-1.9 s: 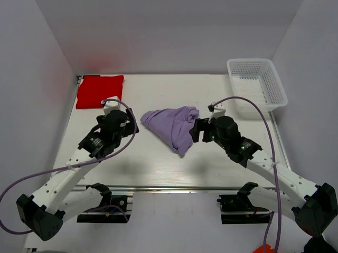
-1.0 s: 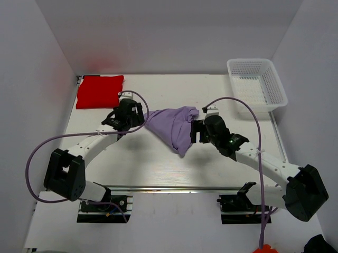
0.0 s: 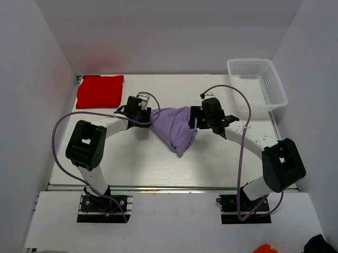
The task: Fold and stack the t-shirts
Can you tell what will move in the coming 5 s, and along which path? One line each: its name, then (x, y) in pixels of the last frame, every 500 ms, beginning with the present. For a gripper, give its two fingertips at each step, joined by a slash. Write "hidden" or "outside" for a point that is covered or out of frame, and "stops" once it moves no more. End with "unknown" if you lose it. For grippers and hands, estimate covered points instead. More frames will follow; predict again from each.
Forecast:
purple t-shirt: (174, 127) (176, 127) (175, 124) (174, 120) (172, 109) (168, 94) (175, 105) (186, 108) (170, 118) stops
robot's left gripper: (141, 123)/(150, 124) (153, 121)/(153, 121) (152, 118)/(152, 118) (152, 107)/(152, 107) (141, 86)/(141, 86) (124, 76)/(124, 76) (122, 76)/(122, 76) (118, 80)/(118, 80) (131, 72)/(131, 72) (155, 83)/(155, 83) (149, 83)/(162, 86)
robot's right gripper: (189, 123)/(202, 123) (186, 123)/(197, 122) (193, 121)/(193, 121) (193, 106)/(193, 106) (208, 82)/(208, 82) (240, 60)/(240, 60) (260, 58)/(260, 58) (270, 67)/(270, 67) (246, 64)/(246, 64) (207, 87)/(207, 87) (202, 81)/(216, 81)

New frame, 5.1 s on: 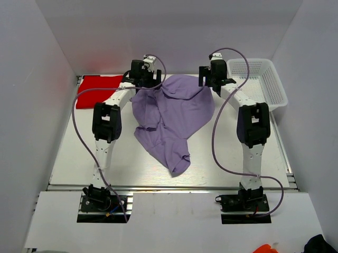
robot's left gripper: (149, 81)/(162, 85) (148, 107)/(161, 109) (152, 134)/(165, 134) (146, 124)/(160, 123) (137, 113)/(152, 113) (122, 139)/(138, 137) (132, 136)/(132, 136) (131, 136)/(131, 136) stops
robot's right gripper: (201, 81)/(216, 80) (193, 101)/(206, 100) (186, 119)/(198, 118) (182, 132)/(193, 130) (183, 128)/(197, 126) (210, 125)/(226, 128) (208, 127)/(223, 130) (212, 122)/(218, 123) (208, 121)/(217, 122) (207, 117)/(216, 119) (209, 113)/(209, 113)

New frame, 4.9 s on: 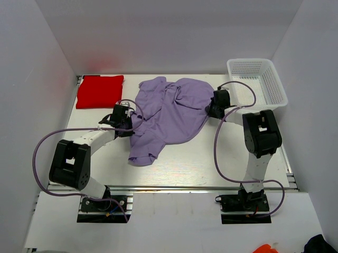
purple t-shirt: (167, 114) (171, 105) (176, 100) (177, 100) (177, 115) (181, 138) (176, 141) (172, 138) (172, 134) (172, 130) (172, 130)
robot's left gripper: (131, 133)/(131, 133) (131, 123)/(131, 123) (109, 69)/(109, 69) (70, 53)/(70, 53) (44, 71)/(44, 71) (44, 87)/(44, 87) (98, 85)/(98, 85) (113, 96)/(113, 96) (118, 95)/(118, 95) (122, 87)/(122, 87) (122, 87)/(122, 87)
robot's right gripper: (209, 113)/(210, 114) (216, 108)/(216, 108) (244, 73)/(244, 73) (300, 50)/(300, 50) (325, 68)/(325, 68) (329, 99)/(329, 99) (266, 96)/(266, 96) (243, 104)/(243, 104) (238, 98)/(238, 98) (233, 90)/(233, 90) (226, 84)/(226, 84)

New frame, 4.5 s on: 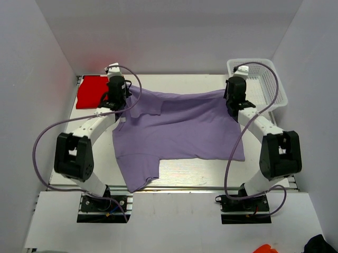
purple t-shirt: (172, 130) (172, 129) (173, 129) (173, 129) (173, 129) (173, 129) (173, 137) (173, 142) stops
robot's left gripper: (123, 87)/(123, 87) (123, 87)/(123, 87) (120, 82)/(134, 78) (126, 104)/(141, 102) (130, 149)/(144, 145) (130, 157)/(143, 152) (129, 165)/(142, 156) (123, 158)/(137, 149) (130, 125)/(143, 118) (137, 116)/(137, 116) (143, 90)/(143, 90)
robot's right gripper: (233, 90)/(233, 90) (226, 84)/(226, 84) (214, 78)/(230, 78) (209, 99)/(225, 100) (210, 125)/(224, 130) (212, 139)/(226, 145) (214, 147)/(226, 156) (212, 146)/(226, 154) (208, 129)/(222, 134) (208, 127)/(221, 133) (206, 124)/(220, 129)

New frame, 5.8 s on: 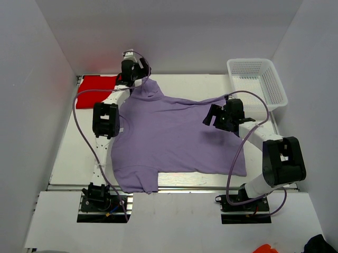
purple t-shirt: (172, 137) (172, 137) (172, 137) (171, 134) (171, 130) (171, 130) (171, 128) (172, 123) (173, 118) stops
robot's left gripper: (138, 71)/(150, 69) (140, 81)/(149, 80) (145, 84)/(145, 84) (142, 69)/(144, 68) (135, 73)/(148, 69) (133, 100)/(147, 99) (133, 107)/(147, 105) (133, 98)/(147, 96) (136, 92)/(149, 90) (132, 97)/(147, 95) (130, 140)/(145, 136)
robot's right gripper: (204, 122)/(217, 126) (203, 123)/(217, 127) (202, 124)/(216, 128) (201, 123)/(215, 127) (202, 120)/(215, 124) (209, 125)/(224, 129) (208, 120)/(223, 123) (208, 107)/(222, 110) (207, 103)/(220, 104) (207, 98)/(221, 99) (206, 116)/(220, 118)

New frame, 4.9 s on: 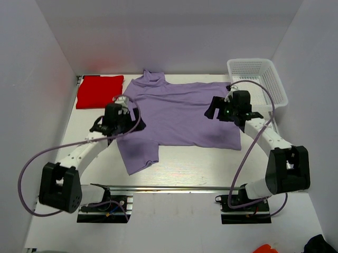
robot's left gripper: (130, 128)/(145, 125) (127, 160)/(143, 155) (123, 164)/(139, 158) (124, 171)/(136, 167) (133, 169)/(133, 169) (130, 162)/(130, 162) (130, 159)/(130, 159) (130, 157)/(130, 157) (129, 164)/(129, 164) (131, 165)/(131, 165) (141, 139)/(141, 139)
robot's right gripper: (205, 113)/(219, 115) (212, 120)/(227, 125) (214, 120)/(229, 125) (215, 122)/(230, 127) (217, 122)/(231, 127) (218, 129)/(233, 135) (230, 138)/(244, 146) (234, 146)/(239, 149) (236, 149)/(236, 149) (235, 154)/(235, 154) (231, 139)/(231, 139)

